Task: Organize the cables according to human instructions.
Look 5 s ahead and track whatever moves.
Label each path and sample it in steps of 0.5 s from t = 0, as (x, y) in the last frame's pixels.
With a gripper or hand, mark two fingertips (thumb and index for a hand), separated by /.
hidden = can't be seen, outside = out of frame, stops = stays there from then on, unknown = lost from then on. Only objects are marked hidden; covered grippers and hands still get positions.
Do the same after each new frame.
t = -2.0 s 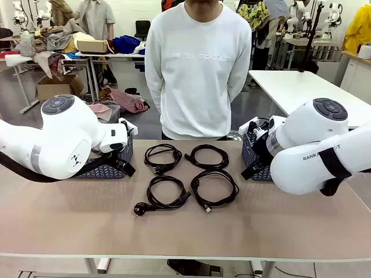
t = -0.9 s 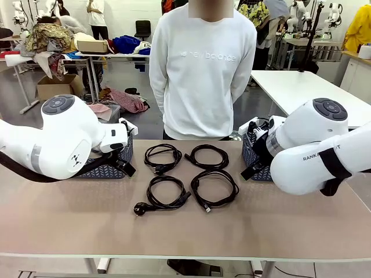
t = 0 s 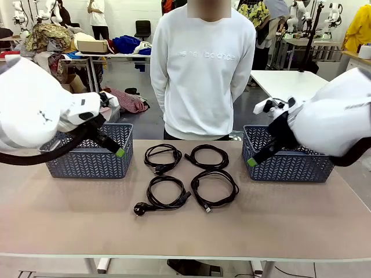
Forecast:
hand on the left: outside outside outside outside (163, 136)/(159, 143) (150, 117)/(146, 124) (107, 117)/(96, 127) (110, 121)/(98, 134) (110, 120)/(99, 132) (111, 119)/(99, 131) outside
robot's left gripper: (121, 154)/(106, 144) (111, 147)/(100, 137) (103, 145)/(95, 135) (102, 144)/(93, 134) (102, 144)/(94, 134) (102, 144)/(94, 134) (102, 144)/(93, 135) (102, 144)/(93, 135) (102, 145)/(94, 135) (126, 164)/(121, 151) (147, 188)/(146, 171)
robot's right gripper: (264, 154)/(249, 164) (277, 142)/(265, 151) (280, 136)/(271, 144) stops

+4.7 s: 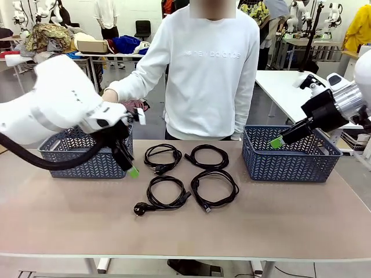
robot's left gripper: (136, 175)/(133, 161) (152, 191)/(151, 174) (153, 190)/(153, 173) (155, 192)/(154, 175) (164, 201)/(164, 183) (171, 203)/(170, 185) (170, 207)/(169, 190) (169, 214)/(168, 196) (169, 217)/(168, 199) (170, 216)/(170, 200) (170, 212)/(170, 205)

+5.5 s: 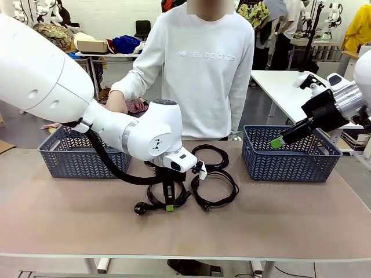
black power cable with round plug: (163, 196) (165, 194) (170, 188) (157, 159) (144, 131) (135, 129) (135, 129) (121, 124) (97, 120) (89, 121) (90, 124)
hand on the left: (118, 120)/(108, 132) (123, 117)/(114, 129) (152, 98)/(147, 107) outside outside (162, 146)/(159, 153) stops
robot's left gripper: (170, 208)/(170, 206) (170, 208)/(170, 204) (175, 198)/(175, 195) (167, 166)/(167, 162) (146, 138)/(146, 135) (138, 135)/(138, 133) (140, 136)/(140, 133) (126, 130)/(126, 127) (99, 126)/(101, 123) (91, 128)/(92, 125) (95, 134)/(97, 131)

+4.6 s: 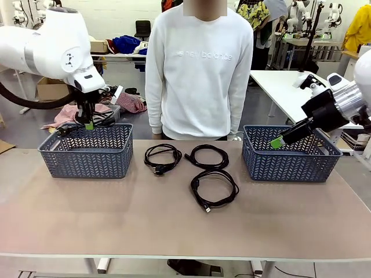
black power cable with round plug: (88, 122) (91, 125) (94, 128) (97, 131) (98, 157) stops
robot's left gripper: (91, 129)/(92, 126) (96, 134)/(98, 132) (99, 137)/(101, 134) (98, 138)/(101, 133) (96, 138)/(101, 128) (94, 137)/(100, 124) (94, 135)/(100, 122) (95, 135)/(101, 122) (111, 139)/(114, 124) (124, 163)/(126, 146) (132, 176)/(134, 158)

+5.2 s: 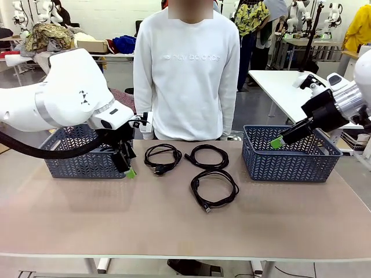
hand on the right: outside (229, 131)/(234, 137) (267, 115)/(278, 126) (268, 114)/(279, 125) (269, 114)/(280, 125) (270, 114)/(281, 125) outside outside outside outside (274, 116)/(285, 127)
robot's right gripper: (282, 138)/(273, 145) (282, 138)/(273, 145) (282, 138)/(273, 145) (282, 138)/(273, 145) (282, 138)/(272, 145) (259, 149)/(247, 157) (239, 156)/(223, 168) (233, 155)/(217, 168) (233, 156)/(217, 168) (230, 168)/(212, 179) (218, 181)/(198, 190)

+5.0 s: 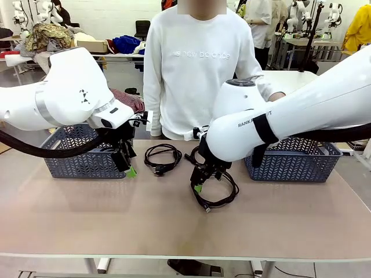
black cable with silver connector: (214, 189) (214, 189) (214, 189) (214, 189) (214, 189) (214, 189) (214, 189) (214, 189) (211, 187) (212, 180) (229, 151)
robot's right gripper: (218, 181)/(198, 190) (211, 187)/(191, 197) (208, 187)/(188, 196) (209, 188)/(189, 198) (209, 191)/(189, 200) (209, 193)/(188, 202) (203, 196)/(191, 201) (198, 199)/(197, 199) (197, 201)/(195, 202) (199, 193)/(196, 194) (224, 165)/(223, 167)

